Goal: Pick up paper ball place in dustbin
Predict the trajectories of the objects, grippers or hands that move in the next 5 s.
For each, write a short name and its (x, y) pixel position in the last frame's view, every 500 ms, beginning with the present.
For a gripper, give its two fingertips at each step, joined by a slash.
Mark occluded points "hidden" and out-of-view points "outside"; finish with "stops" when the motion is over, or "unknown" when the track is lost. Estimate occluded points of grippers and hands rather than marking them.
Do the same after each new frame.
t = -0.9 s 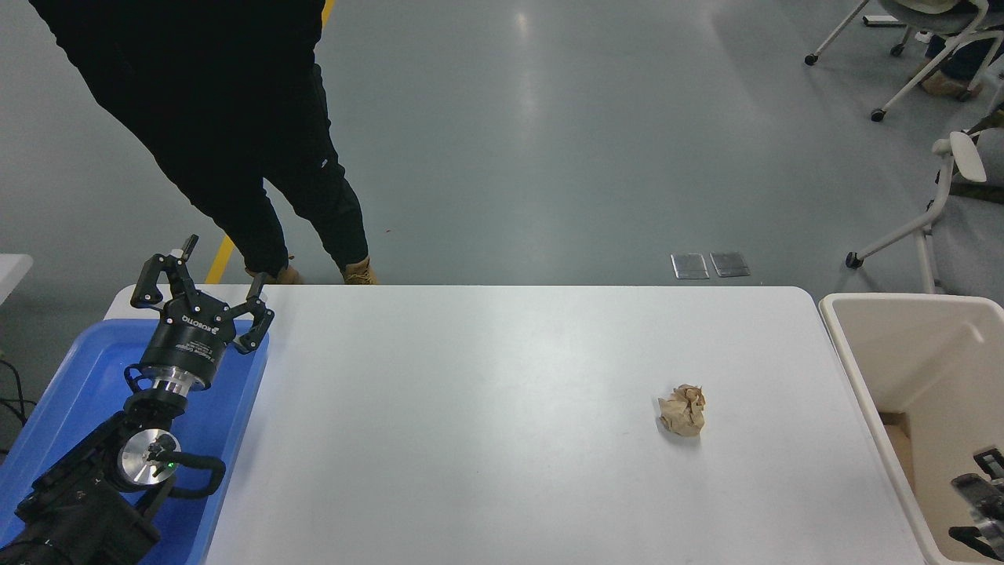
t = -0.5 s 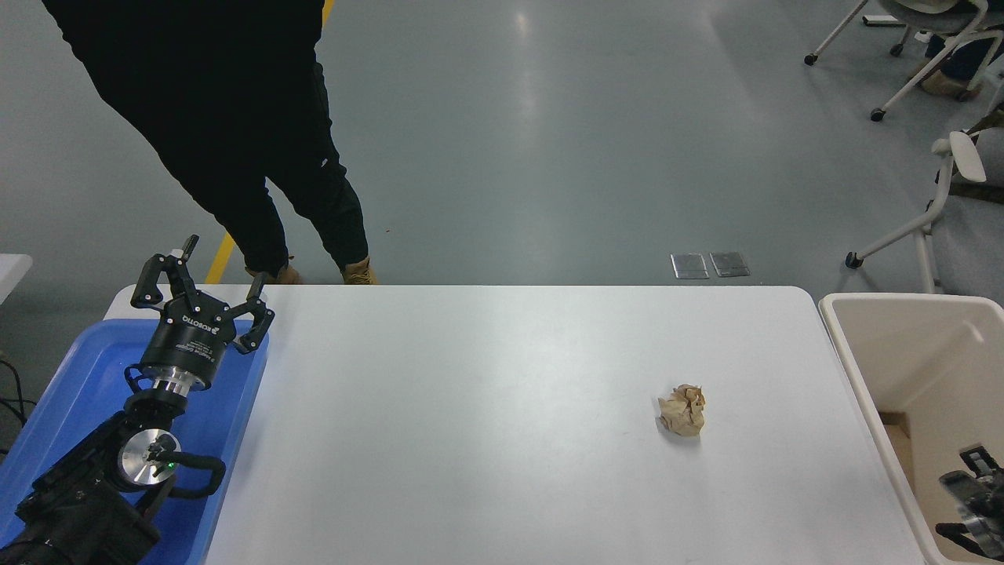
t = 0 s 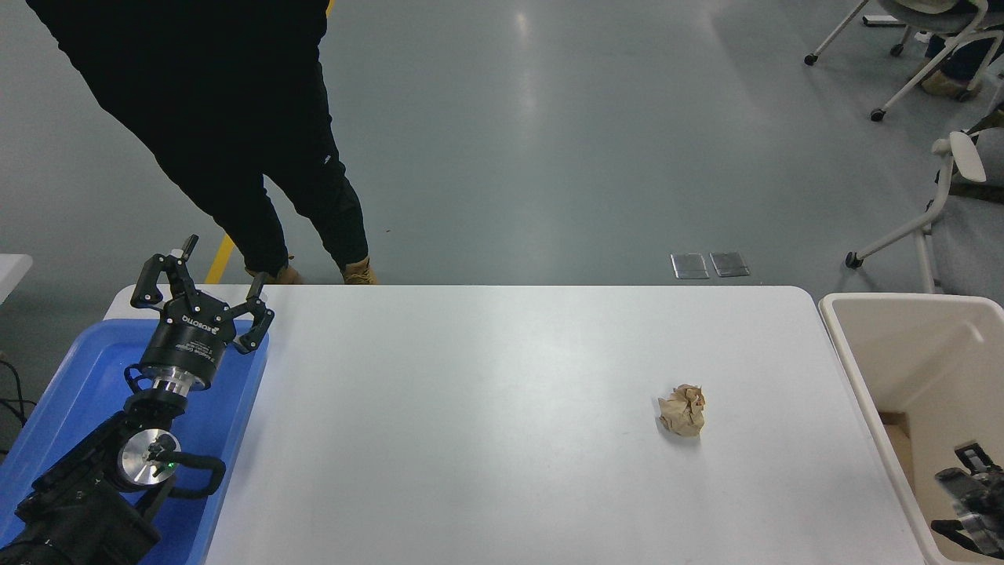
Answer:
robot's right gripper: (988, 467)/outside (972, 454)/outside (979, 393)/outside (920, 248)/(973, 296) (786, 249)/(852, 285) (753, 270)/(834, 301) (735, 272)/(817, 298) (690, 341)/(756, 363) (676, 385)/(735, 408) (680, 396)/(725, 418) (705, 405)/(705, 405)

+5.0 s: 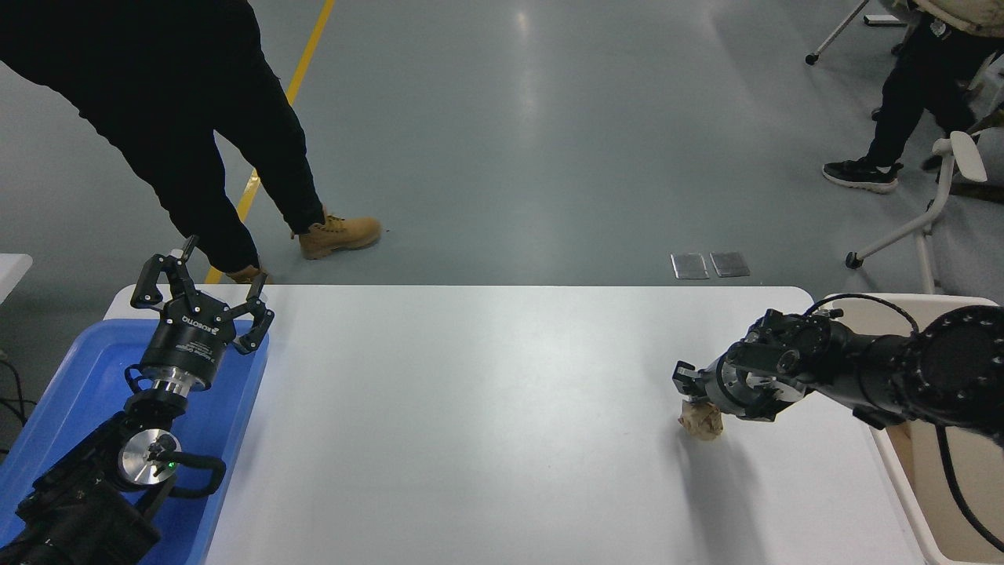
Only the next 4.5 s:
crumpled brown paper ball: (701, 417) (758, 354) (810, 272) (845, 237) (943, 235) (1001, 333) hidden (924, 510) hidden hidden
robot's right gripper: (706, 404)/(706, 404) (764, 339)/(764, 339) (811, 254)/(811, 254) (840, 226)/(840, 226) (970, 225)/(970, 225) outside outside outside outside (927, 259)/(968, 315)

